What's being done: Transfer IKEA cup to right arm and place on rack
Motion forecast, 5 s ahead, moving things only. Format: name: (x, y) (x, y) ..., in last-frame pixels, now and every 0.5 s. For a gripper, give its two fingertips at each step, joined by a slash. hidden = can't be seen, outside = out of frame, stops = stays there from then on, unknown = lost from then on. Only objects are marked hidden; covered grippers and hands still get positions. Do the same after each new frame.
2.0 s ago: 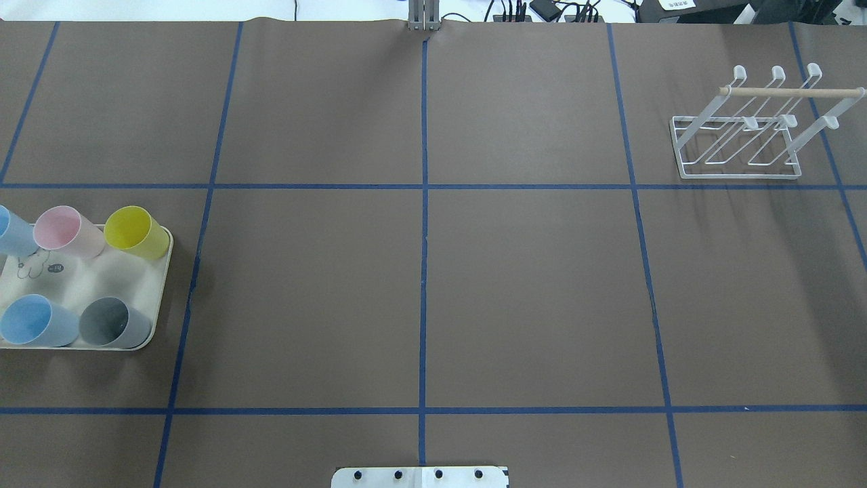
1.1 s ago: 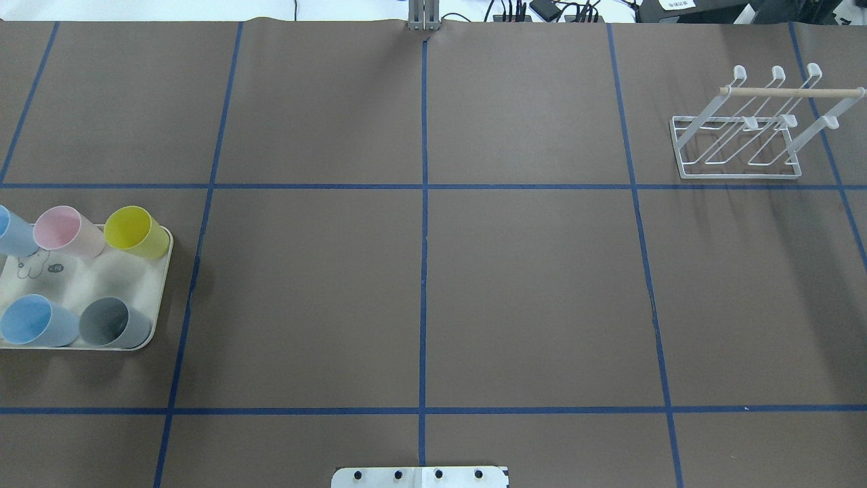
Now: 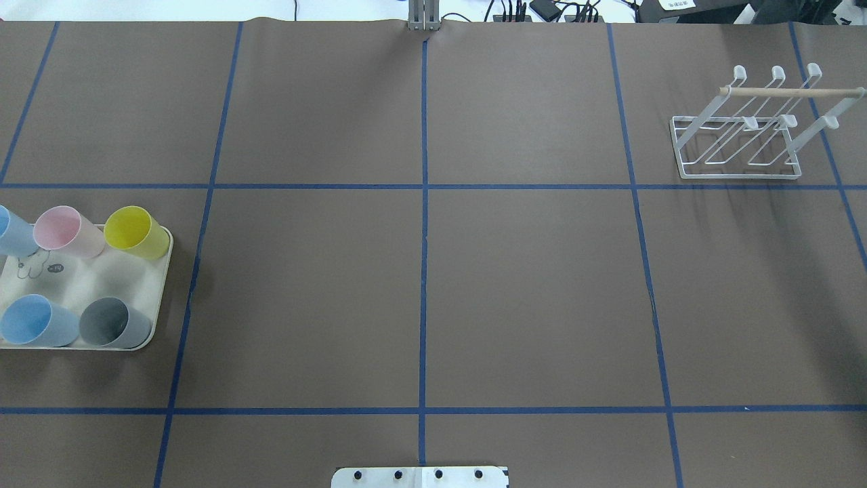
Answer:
light blue cup: (11, 232) (11, 232) (11, 232) (11, 232) (11, 232) (11, 232) (11, 232) (11, 232) (14, 235) (18, 229) (9, 187)
robot's right gripper: outside outside (790, 186)/(826, 162) (673, 213)/(716, 194) (614, 216)/(661, 197) (597, 217)/(646, 198) (596, 218)/(646, 198) (597, 217)/(647, 197) (598, 216)/(648, 196) (596, 215)/(646, 195) (577, 204)/(627, 181)

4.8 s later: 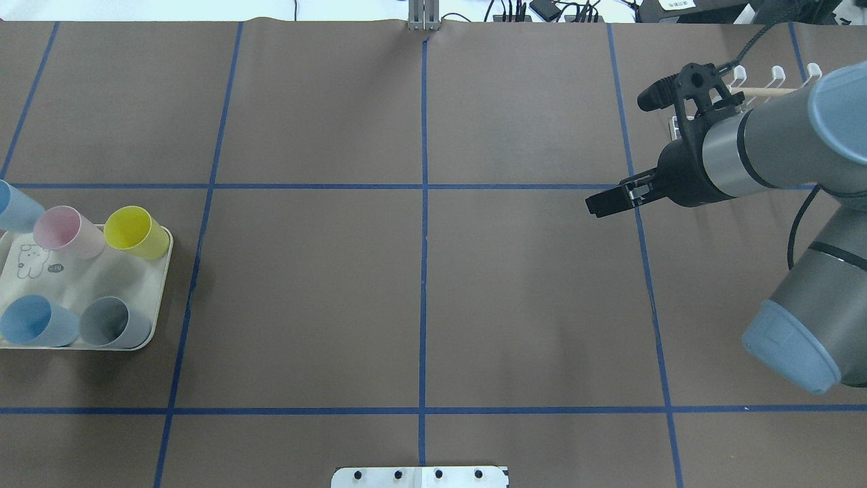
light blue cup: (15, 206) (2, 157) (6, 118) (105, 141) (204, 164) (296, 185) (341, 198) (347, 210) (348, 220) (351, 232) (353, 243)
robot's left gripper: outside outside outside (14, 131)/(15, 131) (137, 166)/(137, 166) (265, 182)/(266, 182) (312, 196)/(312, 196) (313, 206)/(314, 206) (315, 219)/(316, 218) (320, 234)/(321, 233) (319, 246)/(320, 246)
robot's right gripper: (589, 208)/(639, 187) (541, 195)/(592, 170) (460, 219)/(512, 185) (391, 264)/(438, 217) (362, 276)/(398, 220) (357, 286)/(389, 228) (344, 294)/(377, 235) stops

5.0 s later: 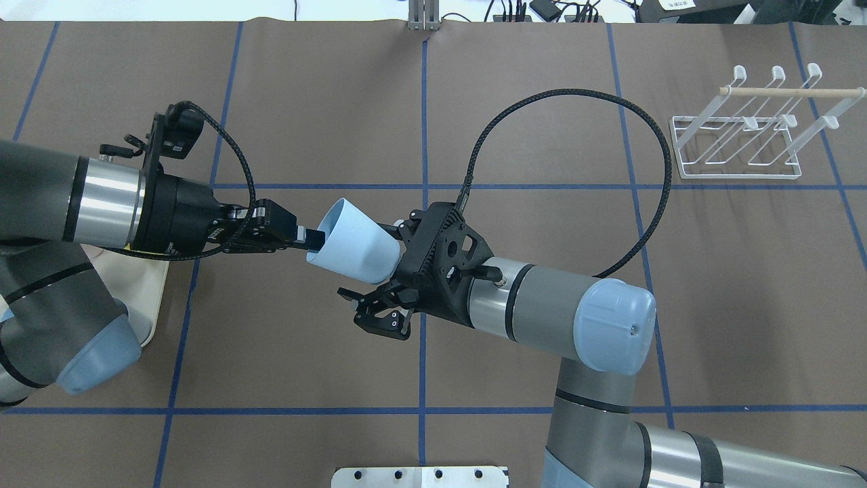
light blue cup: (354, 243) (349, 244) (345, 246) (350, 245) (358, 242) (398, 204) (489, 130) (606, 61) (699, 41) (778, 51) (849, 63)
robot's left gripper: (321, 245)/(321, 245) (313, 250)/(314, 250) (311, 251)/(312, 251) (310, 253)/(313, 252) (272, 236)/(296, 228) (159, 204)/(190, 206) (28, 177)/(64, 192) outside outside outside outside
robot's right gripper: (341, 291)/(374, 233) (341, 288)/(372, 234) (341, 286)/(368, 237) (341, 282)/(366, 238) (351, 282)/(375, 240) (389, 243)/(411, 205) (481, 160)/(503, 127) (601, 87)/(620, 48) (739, 42)/outside (837, 29)/outside outside/(851, 41)

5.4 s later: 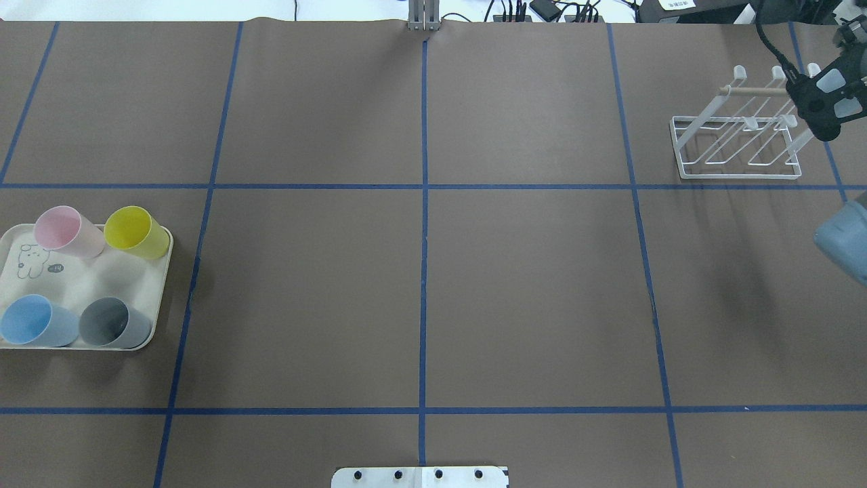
light blue cup: (837, 92) (825, 116) (817, 119) hidden hidden hidden hidden hidden hidden (775, 132) (775, 136)
robot's right gripper: outside/(845, 61) outside/(842, 76) outside/(842, 68) (861, 106)/(830, 75) (852, 111)/(821, 81) (848, 112)/(817, 83) (845, 113)/(814, 83) (841, 113)/(811, 85) (839, 117)/(807, 87) (840, 120)/(798, 80) (797, 128)/(770, 78)

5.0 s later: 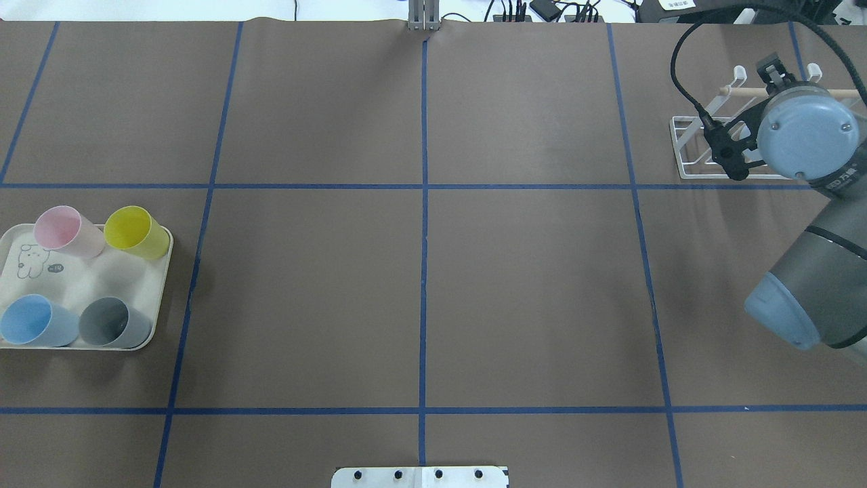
robot's right gripper: (803, 125)/(774, 77) (724, 175)/(726, 116) (663, 213)/(681, 156) (650, 216)/(670, 160) (650, 218)/(670, 162) (650, 217)/(670, 161) (651, 217)/(671, 161) (650, 216)/(670, 160) (633, 212)/(653, 155) (561, 228)/(583, 174) (487, 285)/(507, 231)

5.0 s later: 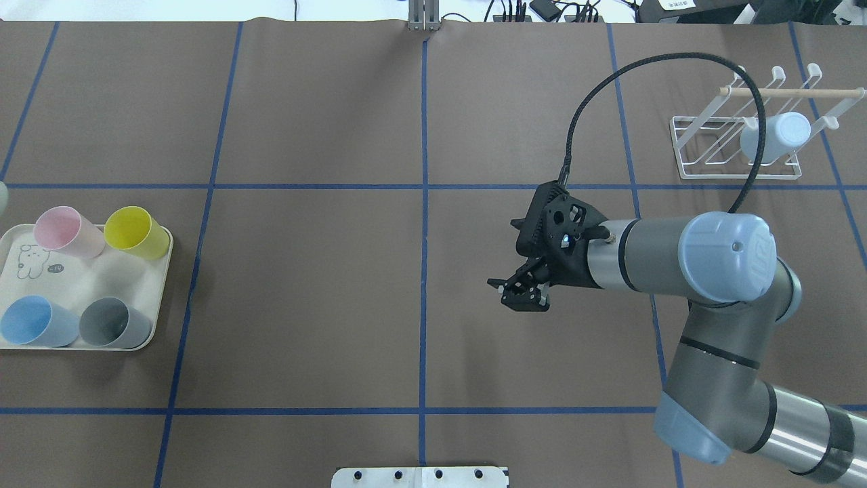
white cup: (1, 199) (51, 183) (174, 183) (277, 207) (378, 229) (382, 241) (386, 250) (391, 266) (390, 269) stops
robot's left gripper: outside (7, 177)/(7, 177) (201, 191)/(202, 190) (303, 219)/(304, 218) (342, 234)/(342, 234) (347, 245)/(347, 244) (350, 253)/(351, 253) (356, 269)/(357, 268) (355, 271)/(356, 271) (355, 278)/(356, 277) (352, 280)/(352, 280)
robot's right gripper: (492, 280)/(513, 227) (430, 315)/(449, 258) (401, 317)/(422, 259) (389, 321)/(410, 259) (385, 323)/(407, 260) (383, 323)/(404, 259) (385, 324)/(405, 260) (384, 322)/(405, 258) (384, 318)/(405, 254) (383, 318)/(405, 254) (383, 311)/(402, 257)

